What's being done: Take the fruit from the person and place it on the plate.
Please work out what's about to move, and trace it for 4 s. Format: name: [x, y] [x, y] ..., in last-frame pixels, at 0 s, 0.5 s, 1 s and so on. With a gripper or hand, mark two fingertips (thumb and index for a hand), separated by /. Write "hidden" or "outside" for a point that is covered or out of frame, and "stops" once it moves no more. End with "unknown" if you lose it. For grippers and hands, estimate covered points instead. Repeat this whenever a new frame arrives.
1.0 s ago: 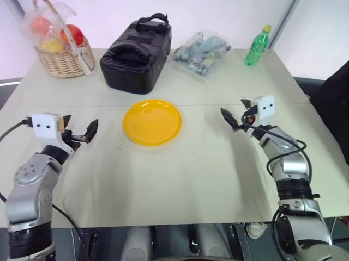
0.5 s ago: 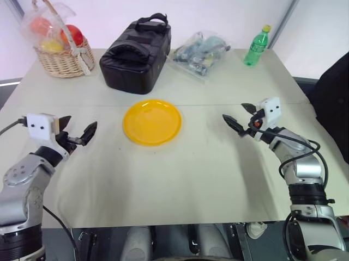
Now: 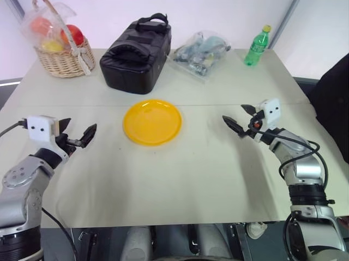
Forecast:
red apple: hidden [334, 66] [191, 69] [183, 89] [189, 92] [195, 97] [183, 102] [164, 121] [164, 126]
left gripper: [71, 118]/[97, 123] [71, 118]/[97, 123] [72, 119]/[98, 124] [82, 104]/[105, 117] [97, 107]/[115, 123] [98, 111]/[116, 127] [92, 118]/[111, 133] [91, 135]/[110, 150] [85, 127]/[105, 140]
right gripper: [222, 115]/[240, 105] [222, 116]/[240, 105] [222, 117]/[240, 107] [222, 117]/[240, 107] [202, 105]/[217, 94] [184, 99]/[201, 87] [173, 107]/[188, 94] [153, 123]/[164, 110] [170, 78]/[188, 64]
person's hand: outside [338, 61]/[323, 70] [195, 57]/[176, 67] [185, 77]/[166, 87] [192, 80]/[171, 91] [200, 85]/[172, 98] [233, 90]/[213, 85] outside outside

